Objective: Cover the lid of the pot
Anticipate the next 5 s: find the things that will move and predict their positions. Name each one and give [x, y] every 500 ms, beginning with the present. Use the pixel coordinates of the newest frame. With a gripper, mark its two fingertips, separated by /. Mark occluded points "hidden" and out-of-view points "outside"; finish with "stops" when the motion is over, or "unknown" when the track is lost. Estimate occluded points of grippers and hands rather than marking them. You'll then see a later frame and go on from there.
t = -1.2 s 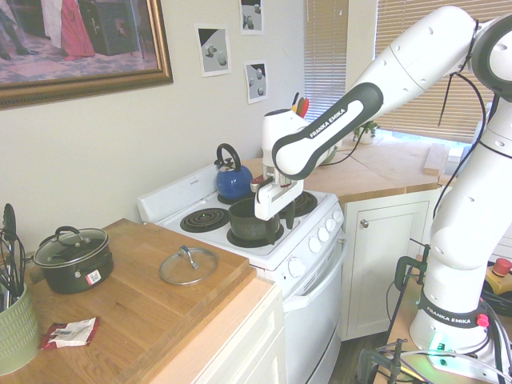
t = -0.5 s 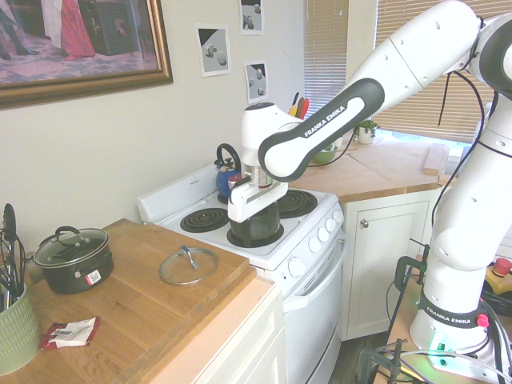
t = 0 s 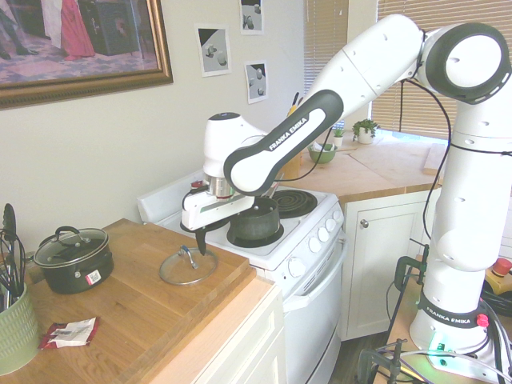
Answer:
glass lid with metal handle: [188, 266] [188, 266] [188, 265] [189, 265] [189, 265] [190, 264] [191, 263] [201, 246] [217, 220] [233, 194] [239, 196]
robot gripper: [203, 255]/[235, 241] [180, 256]/[212, 243] [169, 257]/[198, 246] [174, 259]/[198, 249] [179, 262]/[199, 253] [184, 259]/[196, 254] [187, 257]/[194, 253] [196, 240]/[203, 237] [212, 213]/[219, 211] [227, 187]/[234, 184] [234, 189]/[241, 187]

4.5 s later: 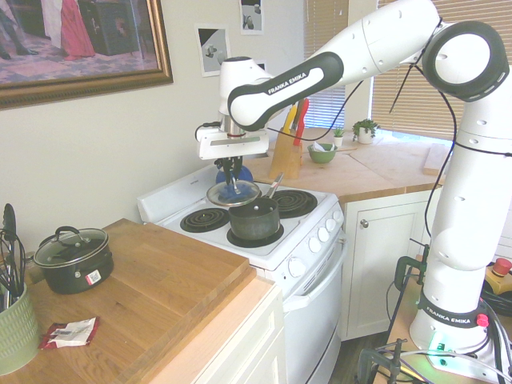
glass lid with metal handle: [234, 192] [240, 196] [246, 200] [249, 196] [250, 195] [251, 198] [253, 201] [250, 203] [247, 200] [249, 201] [253, 205]
robot gripper: [228, 185]/[235, 182] [234, 189]/[242, 187] [241, 193]/[248, 191] [244, 188]/[251, 186] [246, 188]/[253, 186] [247, 191]/[254, 189] [248, 194]/[255, 191] [245, 196]/[251, 194] [243, 193]/[250, 190] [245, 194]/[252, 192] [248, 198]/[255, 195]

